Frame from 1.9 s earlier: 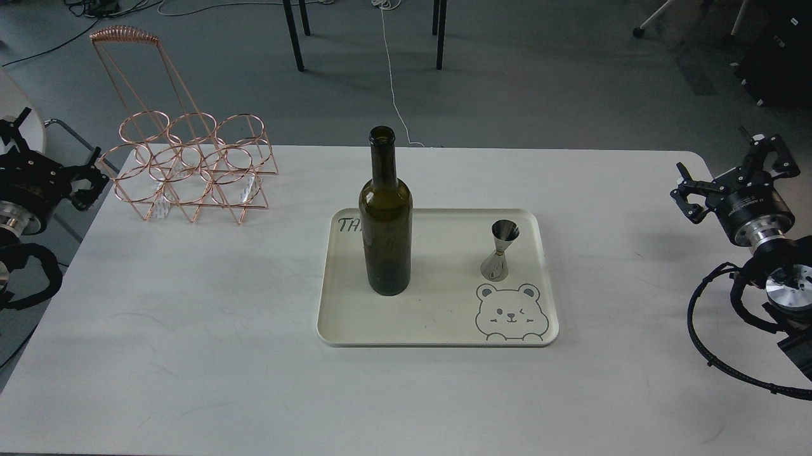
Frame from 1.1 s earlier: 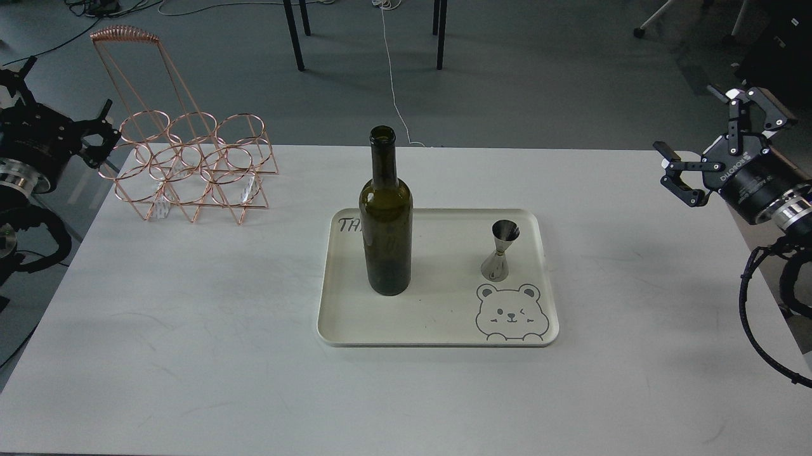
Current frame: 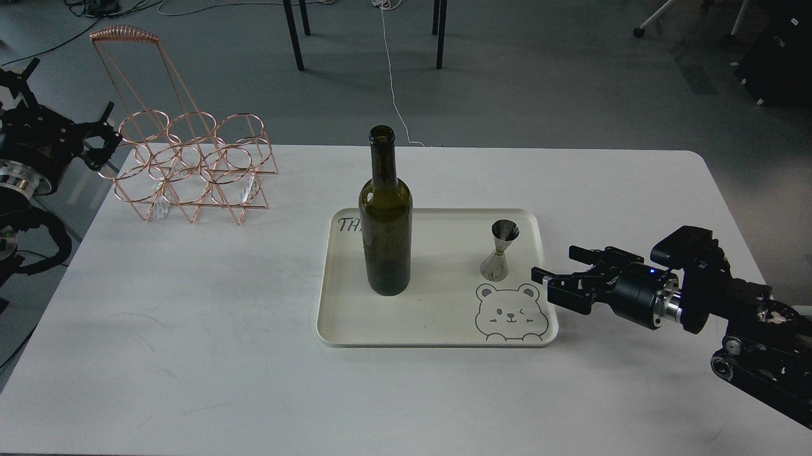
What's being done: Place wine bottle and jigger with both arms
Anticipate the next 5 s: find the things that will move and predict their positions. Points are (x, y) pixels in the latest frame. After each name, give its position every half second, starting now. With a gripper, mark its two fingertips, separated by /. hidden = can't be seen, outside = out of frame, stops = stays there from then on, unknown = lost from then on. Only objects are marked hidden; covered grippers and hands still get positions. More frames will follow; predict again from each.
steel jigger: (500, 250) (500, 250) (500, 250) (500, 249) (548, 230) (637, 220) (673, 249) (669, 267) stops
robot's left gripper: (35, 65)/(104, 101) (35, 66)/(104, 103) (39, 67)/(108, 103) (30, 64)/(100, 102) (18, 60)/(89, 98) (17, 58)/(89, 96) (28, 53)/(99, 92) (21, 51)/(93, 91) (15, 47)/(88, 87) outside/(40, 69) (74, 7)/(114, 79)
robot's right gripper: (535, 276)/(569, 257) (492, 261)/(520, 242) (484, 249)/(504, 236) (483, 249)/(485, 248) (516, 215)/(517, 215) (640, 198)/(640, 197) (657, 233)/(660, 232) (649, 253)/(665, 249) (652, 267)/(691, 255) (744, 255)/(794, 251) outside

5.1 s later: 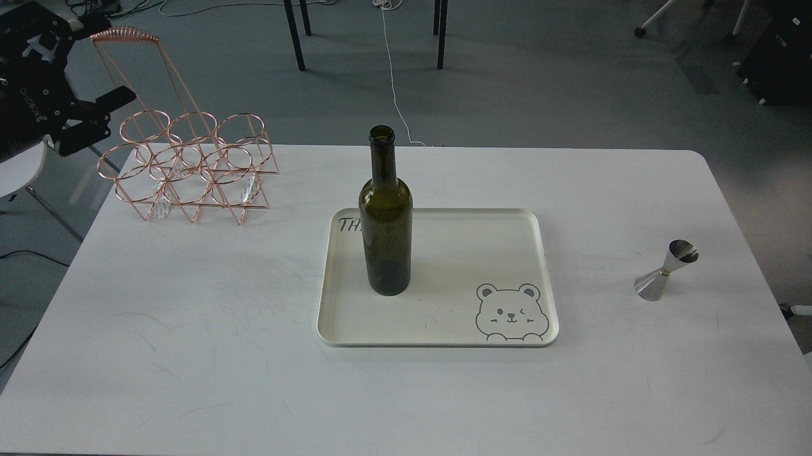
dark green wine bottle: (386, 220) (386, 220) (386, 220) (386, 220) (386, 220) (386, 220) (367, 196) (272, 116) (205, 81) (199, 93) (207, 110)
robot's left gripper: (107, 21)/(131, 89) (281, 144)/(253, 156) (351, 212)/(314, 182) (396, 192)/(359, 162) (420, 176)/(388, 154) (405, 161)/(395, 155) (376, 123)/(371, 120) (258, 16)/(252, 13) outside outside (179, 9)/(170, 8)
robot's right gripper: (803, 41)/outside outside/(773, 64) outside/(770, 52) outside/(772, 53) outside/(771, 56) outside/(771, 55) outside/(775, 53) outside/(770, 53) outside/(769, 53) stops

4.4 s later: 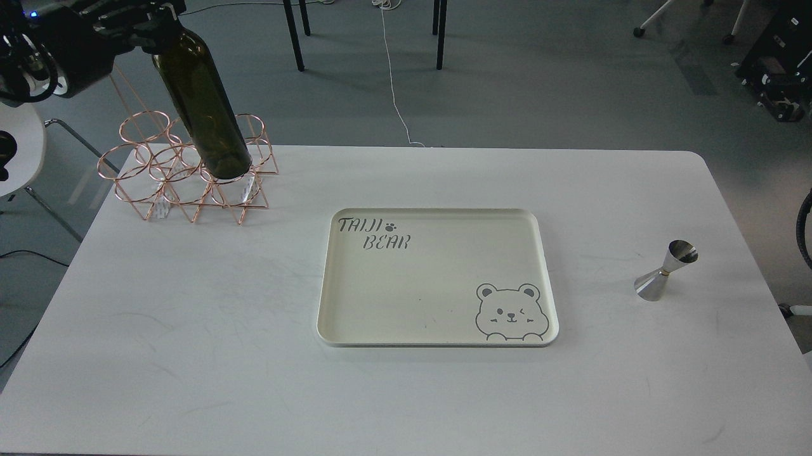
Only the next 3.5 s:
dark green wine bottle: (198, 90) (205, 107) (213, 124) (215, 141) stops
robot's left gripper: outside (169, 0)/outside (198, 39)/(186, 37) (215, 60)/(183, 56) (180, 7)/(141, 25) outside/(42, 7) outside/(63, 76) unknown
robot's right gripper: outside/(766, 54) outside/(765, 55) outside/(764, 56) outside/(760, 57) outside/(761, 54) outside/(779, 55) outside/(774, 90) unknown

